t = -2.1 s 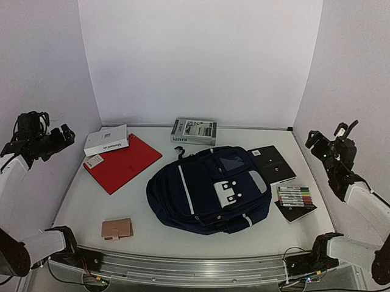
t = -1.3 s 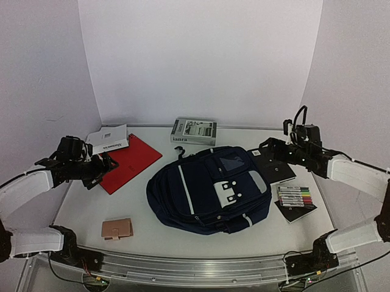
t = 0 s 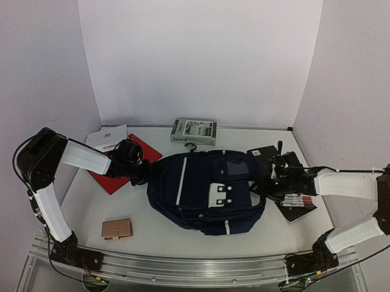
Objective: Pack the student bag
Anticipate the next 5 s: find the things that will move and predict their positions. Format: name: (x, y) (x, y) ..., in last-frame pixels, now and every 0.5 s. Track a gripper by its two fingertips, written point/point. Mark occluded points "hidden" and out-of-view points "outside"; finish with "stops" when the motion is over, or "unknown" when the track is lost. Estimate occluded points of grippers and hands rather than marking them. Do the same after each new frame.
left gripper: (151, 177)/(154, 171) (142, 172)/(152, 163) (148, 177)/(153, 166) (152, 179)/(155, 173) (154, 181)/(155, 177) (154, 180)/(155, 177) (154, 180)/(156, 177) (155, 181)/(156, 177) (156, 182)/(157, 178) (166, 174)/(170, 163) (207, 183)/(212, 172)
right gripper: (252, 190)/(251, 186) (261, 183)/(253, 171) (238, 187)/(230, 179) (230, 191)/(223, 183) (223, 193)/(218, 186) (219, 192)/(215, 188) (214, 191)/(212, 188) (203, 188)/(201, 184) (187, 183)/(185, 178) (227, 169)/(222, 160) (260, 181)/(253, 172)

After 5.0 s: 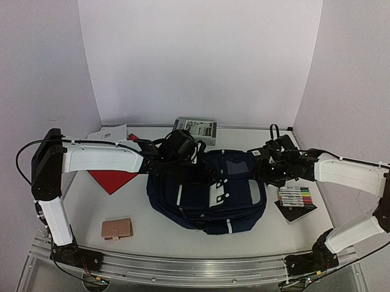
navy backpack: (208, 190) (208, 190) (208, 189) (199, 186) (192, 184) (187, 181) (185, 181) (185, 180) (188, 180) stops
left gripper: (211, 184)/(216, 173) (226, 193)/(230, 185) (230, 196)/(232, 193) (215, 195)/(218, 192) (202, 190)/(205, 188) (189, 184)/(192, 181) (182, 178)/(185, 176) (170, 175)/(175, 172) (164, 177)/(168, 173) stops
right gripper: (262, 183)/(254, 173) (256, 190)/(251, 184) (255, 190)/(253, 187) (255, 189)/(253, 186) (254, 187)/(251, 183) (242, 189)/(236, 183) (230, 197)/(228, 193) (231, 195)/(229, 192) (241, 188)/(239, 183) (243, 179)/(239, 173) (230, 190)/(225, 185)

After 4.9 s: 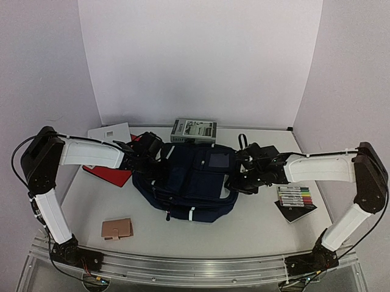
navy backpack: (188, 181) (188, 181) (188, 181) (192, 180) (197, 183) (197, 183) (197, 183) (197, 183) (201, 182) (210, 181) (211, 182)
left gripper: (163, 180)/(167, 176) (171, 175)/(177, 167) (172, 178)/(177, 172) (173, 178)/(176, 174) (177, 188)/(180, 184) (175, 190)/(178, 186) (174, 190)/(177, 186) (174, 190)/(177, 187) (177, 190)/(180, 186) (184, 185)/(187, 181) (157, 177)/(170, 162)
right gripper: (230, 190)/(225, 184) (230, 189)/(227, 186) (230, 189)/(228, 185) (238, 184)/(236, 180) (246, 174)/(241, 166) (205, 186)/(199, 174) (192, 190)/(186, 178) (183, 189)/(178, 182) (187, 182)/(184, 177) (198, 177)/(195, 172) (207, 176)/(204, 162)

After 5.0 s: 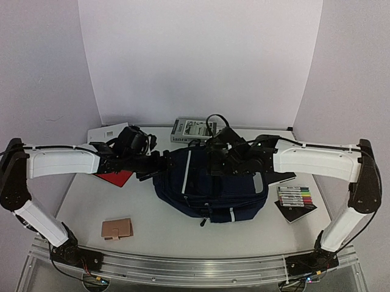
tan leather wallet: (117, 229) (117, 229) (117, 229) (127, 227) (142, 223) (145, 222) (151, 220) (150, 208) (157, 173) (161, 171) (164, 167)
left gripper: (160, 175)/(172, 161) (115, 204)/(137, 187) (89, 224)/(115, 206) (106, 229)/(126, 216) (122, 224)/(141, 213) (126, 223)/(141, 215) (135, 220)/(140, 217) (138, 205)/(139, 202) (142, 170)/(143, 168) (147, 168)/(148, 165) (148, 168)/(150, 165)
right gripper: (210, 175)/(207, 160) (172, 200)/(167, 190) (149, 213)/(142, 207) (151, 213)/(144, 207) (165, 218)/(158, 213) (163, 219)/(156, 214) (163, 222)/(157, 218) (177, 201)/(171, 193) (164, 179)/(162, 175) (163, 173)/(161, 170) (167, 170)/(165, 168)

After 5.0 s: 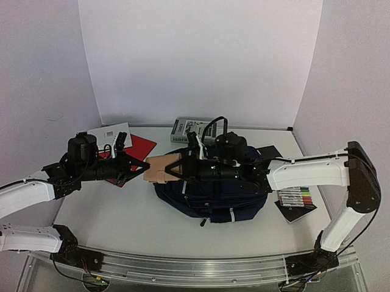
tan leather wallet: (163, 168) (172, 160) (168, 156) (163, 161) (159, 166) (156, 170) (156, 173) (168, 170) (190, 166) (201, 168) (205, 171)
left gripper: (149, 167)/(150, 165) (146, 173)/(155, 162) (150, 166)/(158, 156) (150, 165)/(155, 158) (150, 164)/(152, 160) (149, 166)/(150, 163) (149, 168)/(150, 165) (162, 165)/(163, 162) (184, 161)/(185, 159) (194, 163)/(196, 160) (198, 166)/(199, 164)
right gripper: (166, 171)/(165, 169) (175, 163)/(174, 161) (175, 159)/(174, 156) (187, 163)/(184, 155) (198, 166)/(195, 154) (200, 172)/(195, 160) (194, 175)/(190, 168) (198, 171)/(194, 166) (207, 168)/(205, 163) (214, 168)/(212, 163) (217, 169)/(214, 164)

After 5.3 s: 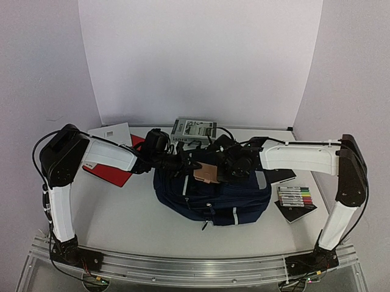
tan leather wallet: (207, 173) (208, 177) (212, 179) (215, 181) (213, 181) (213, 181) (214, 182) (215, 184) (218, 185) (222, 187) (222, 187)
left gripper: (200, 168)/(202, 165) (201, 172)/(203, 169) (207, 174)/(208, 172) (209, 176)/(213, 173) (203, 178)/(209, 175) (203, 181)/(207, 178) (204, 183)/(208, 179) (205, 184)/(209, 181) (208, 186)/(212, 183) (212, 188)/(216, 185) (213, 188)/(216, 185)
right gripper: (218, 170)/(216, 165) (218, 170)/(216, 165) (219, 170)/(216, 165) (219, 171)/(216, 166) (218, 172)/(215, 167) (222, 173)/(220, 168) (236, 176)/(234, 171) (250, 180)/(248, 175) (255, 182)/(253, 177) stops

